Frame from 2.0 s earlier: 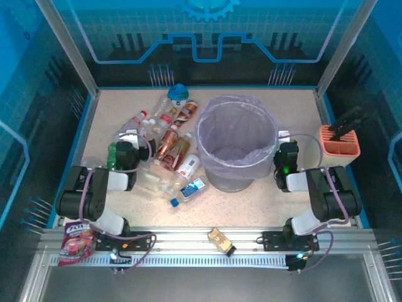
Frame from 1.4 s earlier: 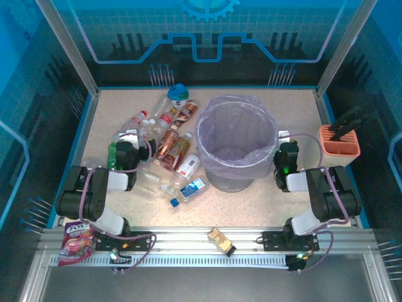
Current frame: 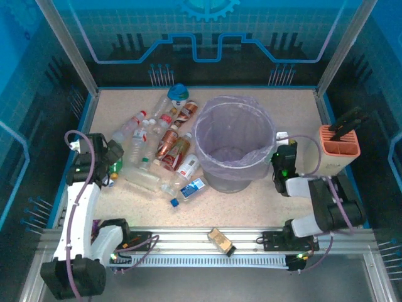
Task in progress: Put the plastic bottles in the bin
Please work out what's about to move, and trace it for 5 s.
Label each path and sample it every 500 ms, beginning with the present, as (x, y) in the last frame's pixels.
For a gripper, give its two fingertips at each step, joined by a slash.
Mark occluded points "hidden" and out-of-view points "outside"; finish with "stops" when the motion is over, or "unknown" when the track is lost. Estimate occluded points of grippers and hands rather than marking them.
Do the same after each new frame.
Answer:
clear bottle with blue label and white cap: (99, 170) (99, 170) (99, 169) (100, 168) (103, 138) (150, 110) (188, 107) (192, 109) (208, 126) (225, 143) (229, 151)
left gripper: (114, 142)/(121, 154) (110, 152)/(102, 170) (108, 158)/(94, 182) (107, 163)/(96, 182) (106, 133)/(110, 144) (154, 113)/(156, 121) (191, 115)/(191, 120) (188, 114)/(188, 120) (164, 123)/(166, 131) (140, 131)/(143, 142) (129, 138)/(126, 152)
right gripper: (281, 142)/(293, 142) (300, 123)/(299, 132) (300, 110)/(295, 123) (293, 102)/(289, 115) (260, 91)/(258, 105) (210, 90)/(210, 103) (184, 92)/(184, 103) (189, 95)/(188, 103) (202, 113)/(204, 122) (216, 131)/(219, 141) (220, 137)/(223, 149)

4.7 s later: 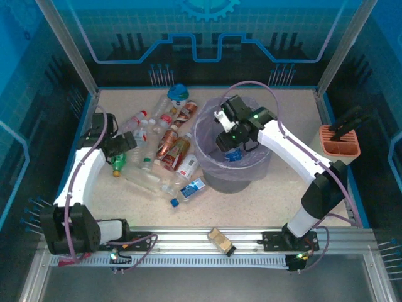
clear bottle with blue label and white cap: (231, 150) (227, 151) (224, 152) stops
green bottle with yellow cap: (119, 157) (119, 157) (119, 157) (119, 157) (118, 147) (137, 125) (175, 111) (185, 107) (192, 102) (210, 107) (234, 133)
clear bottle with red cap: (127, 126) (127, 126) (126, 125) (122, 122) (118, 119) (117, 120) hidden hidden hidden (117, 121) (117, 121)
left gripper: (131, 135)/(134, 147) (128, 140)/(120, 156) (125, 146)/(109, 164) (126, 151)/(110, 166) (124, 143)/(114, 155) (141, 126)/(138, 136) (176, 119)/(175, 126) (187, 117)/(186, 124) (177, 114)/(178, 123) (153, 107)/(155, 120) (137, 102)/(138, 114)
right gripper: (222, 138)/(225, 149) (219, 137)/(222, 149) (217, 131)/(220, 145) (222, 116)/(223, 129) (223, 114)/(224, 127) (218, 107)/(219, 120) (201, 98)/(201, 110) (187, 96)/(188, 106) (192, 92)/(194, 100) (209, 96)/(211, 105) (227, 121)/(230, 131)

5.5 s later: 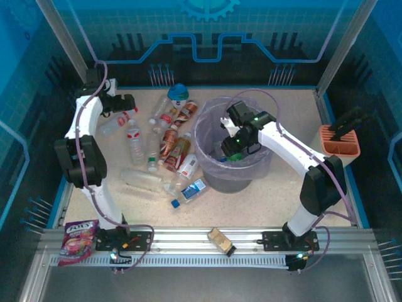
clear bottle with red cap: (117, 121) (117, 121) (118, 121) (118, 120) (115, 119) (114, 119) (114, 120) (114, 120) (114, 121) (130, 119) (156, 114)
left gripper: (132, 98)/(133, 109) (127, 103)/(127, 117) (123, 109)/(122, 124) (124, 115)/(122, 127) (123, 111)/(122, 123) (115, 94)/(117, 105) (121, 104)/(119, 123) (125, 110)/(120, 132) (125, 112)/(121, 130) (139, 115)/(136, 129) (163, 117)/(161, 129)
right gripper: (224, 144)/(229, 154) (223, 141)/(228, 152) (223, 137)/(228, 150) (229, 131)/(233, 144) (230, 129)/(233, 143) (228, 129)/(232, 143) (230, 131)/(234, 145) (233, 134)/(237, 148) (235, 134)/(240, 148) (225, 124)/(228, 137) (207, 106)/(209, 119)

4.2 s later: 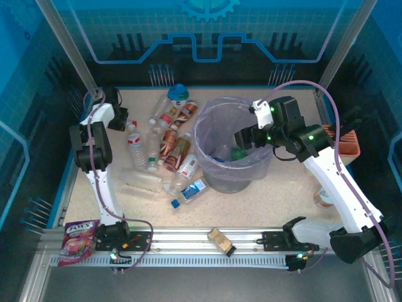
clear bottle with red cap: (114, 122) (140, 117) (167, 112) (191, 111) (195, 109) (207, 120) (220, 131) (224, 141) (227, 148) (230, 151) (230, 152)
left gripper: (125, 113)/(121, 130) (149, 116)/(146, 129) (172, 118)/(171, 128) (195, 123)/(194, 131) (201, 125)/(200, 132) (177, 131)/(179, 141) (154, 137)/(157, 149) (149, 153)/(137, 175) (156, 168)/(133, 197) (160, 171)/(143, 199) (160, 174)/(148, 196)
right gripper: (236, 134)/(240, 148) (218, 117)/(221, 130) (200, 99)/(201, 112) (186, 86)/(186, 97) (188, 84)/(188, 92) (201, 99)/(202, 108) (214, 115)/(215, 123) (218, 127)/(219, 136) (219, 128)/(220, 140) (227, 120)/(227, 134) (234, 116)/(233, 130)

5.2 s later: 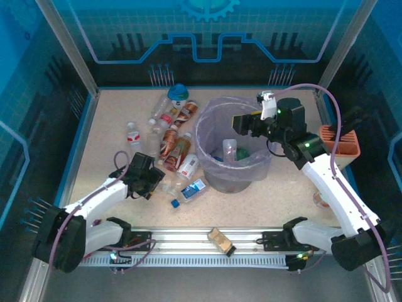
clear bottle with cream label: (143, 179) (145, 158) (146, 137) (170, 122) (187, 120) (185, 117) (200, 110) (228, 102) (241, 114) (231, 146) (227, 149)
left gripper: (160, 176)/(150, 195) (159, 160)/(154, 174) (159, 143)/(158, 154) (179, 137)/(179, 147) (193, 140)/(192, 147) (186, 136)/(191, 148) (181, 141)/(188, 155) (181, 154)/(185, 167) (182, 168)/(185, 181) (188, 181)/(190, 194) (189, 186)/(195, 200)
right gripper: (236, 115)/(234, 130) (234, 109)/(232, 124) (232, 104)/(230, 118) (209, 96)/(208, 109) (186, 94)/(186, 104) (178, 93)/(179, 101) (194, 87)/(194, 96) (222, 81)/(222, 90) (234, 94)/(234, 103) (224, 126)/(223, 136) (223, 127)/(221, 139)

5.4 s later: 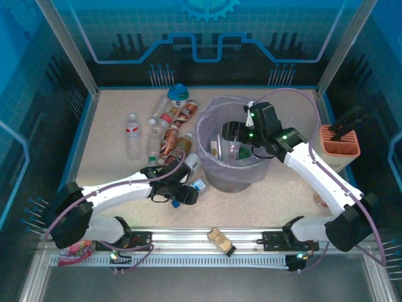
clear bottle with blue cap and blue label: (192, 191) (192, 191) (181, 177) (167, 143) (176, 114) (188, 108) (208, 100) (229, 92) (238, 125) (239, 151) (238, 155)
left gripper: (188, 187)/(194, 201) (185, 188)/(191, 200) (176, 178)/(182, 188) (163, 150)/(169, 159) (173, 124)/(181, 131) (178, 120)/(185, 129) (168, 119)/(175, 130) (158, 117)/(165, 131) (150, 118)/(154, 132) (147, 122)/(150, 135) (144, 123)/(144, 136)
right gripper: (225, 123)/(223, 137) (231, 115)/(229, 129) (229, 110)/(228, 123) (212, 106)/(212, 118) (187, 103)/(188, 114) (186, 99)/(187, 107) (206, 92)/(206, 100) (226, 84)/(225, 93) (232, 115)/(233, 124) (230, 139)/(232, 149) (226, 146)/(229, 157)

